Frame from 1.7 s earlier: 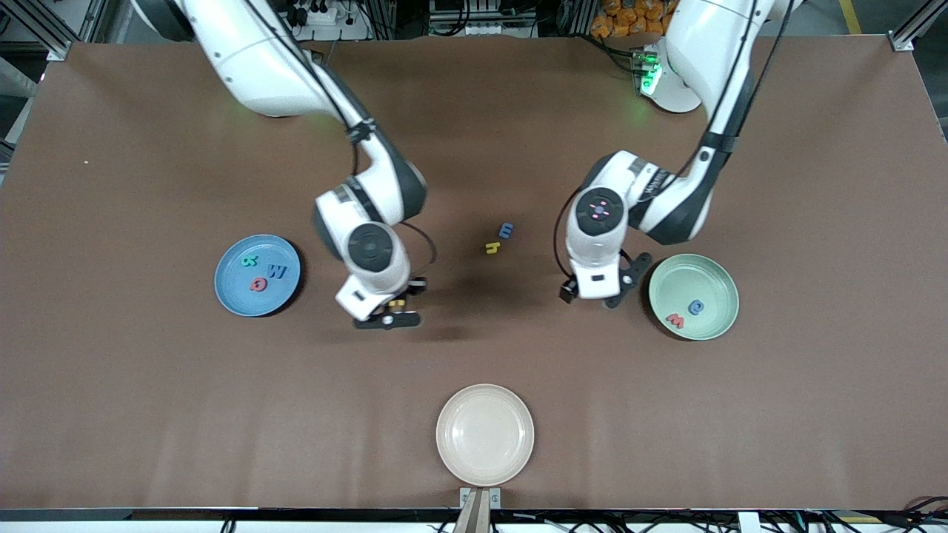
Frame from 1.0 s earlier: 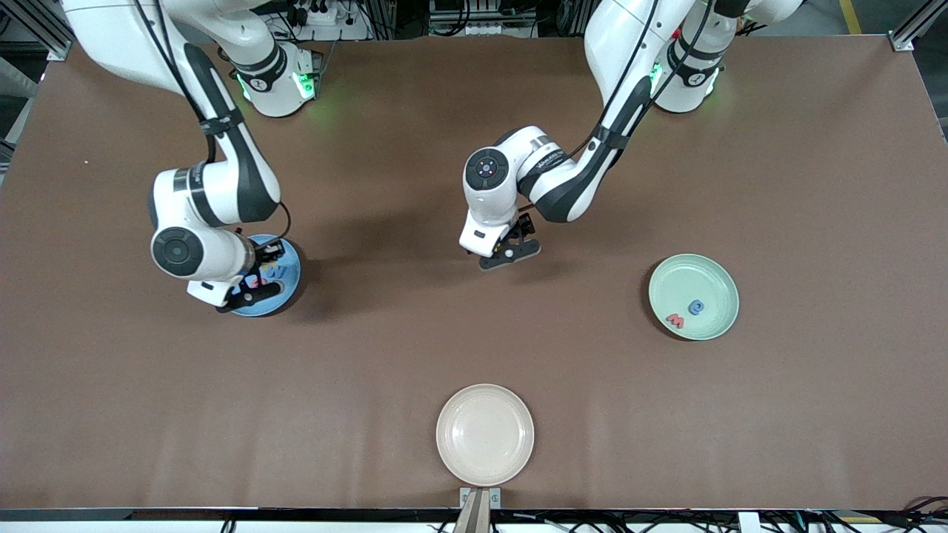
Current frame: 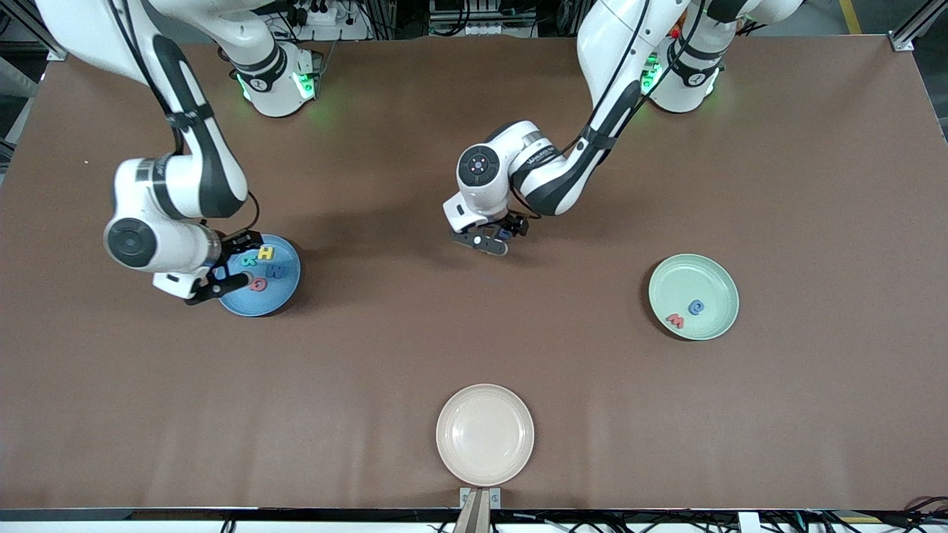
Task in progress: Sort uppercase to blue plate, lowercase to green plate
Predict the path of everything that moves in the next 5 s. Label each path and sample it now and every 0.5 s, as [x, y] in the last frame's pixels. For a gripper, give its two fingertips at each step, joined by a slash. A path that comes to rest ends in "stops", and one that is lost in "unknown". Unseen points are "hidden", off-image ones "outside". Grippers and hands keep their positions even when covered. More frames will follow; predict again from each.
robot's left gripper: [479, 222]/[513, 232] [485, 216]/[518, 229] [488, 218]/[521, 231] [489, 222]/[522, 235] [488, 225]/[521, 237] [491, 227]/[512, 234] [494, 228]/[505, 231] [522, 254]/[533, 254] [636, 299]/[648, 295] [681, 301]/[698, 294] [635, 297]/[672, 282]
robot's right gripper: [220, 258]/[254, 245] [143, 242]/[195, 231] [57, 212]/[118, 206] [48, 202]/[111, 200] [43, 202]/[106, 200] stops

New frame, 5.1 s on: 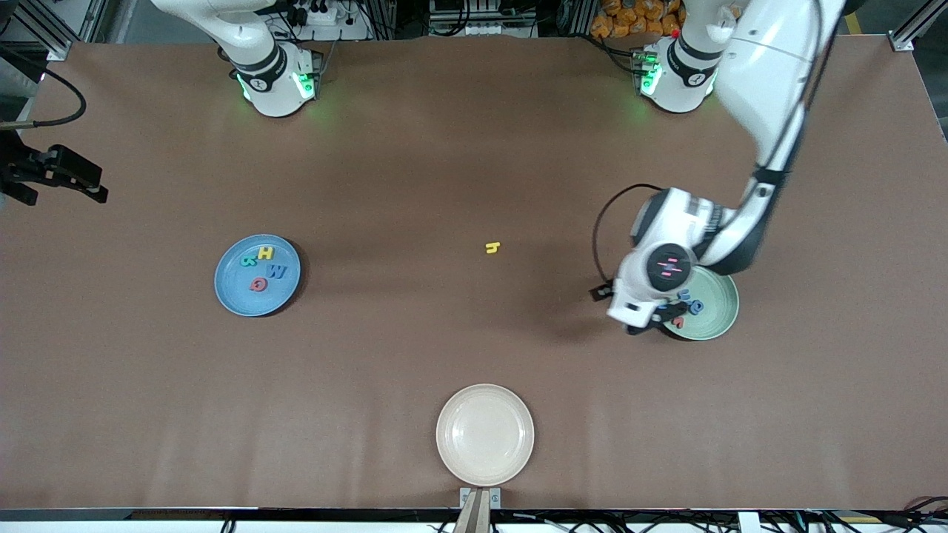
robot's left gripper: [605, 293]/[641, 277] [534, 279]/[568, 261] [478, 245]/[513, 235] [476, 248]/[511, 239] [473, 251]/[508, 244] [475, 249]/[510, 244] [475, 247]/[511, 242] [475, 247]/[511, 242] [476, 248]/[512, 243] [479, 249]/[505, 245] [485, 249]/[499, 247]

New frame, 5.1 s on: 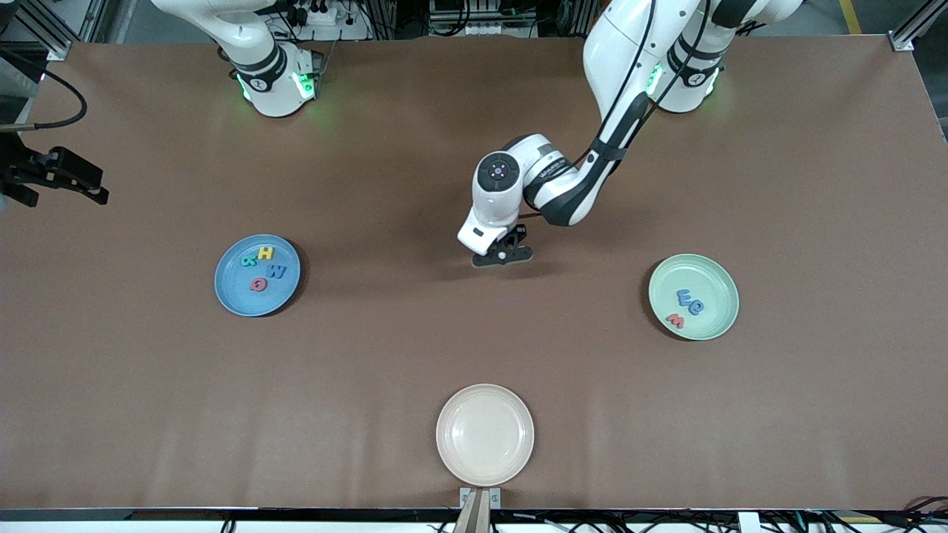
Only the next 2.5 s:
robot's left gripper: [487, 251]/[501, 249] [562, 296]/[576, 289] [700, 314]/[713, 304] [704, 306]/[726, 289] [703, 300]/[735, 275] [728, 258]/[772, 238]

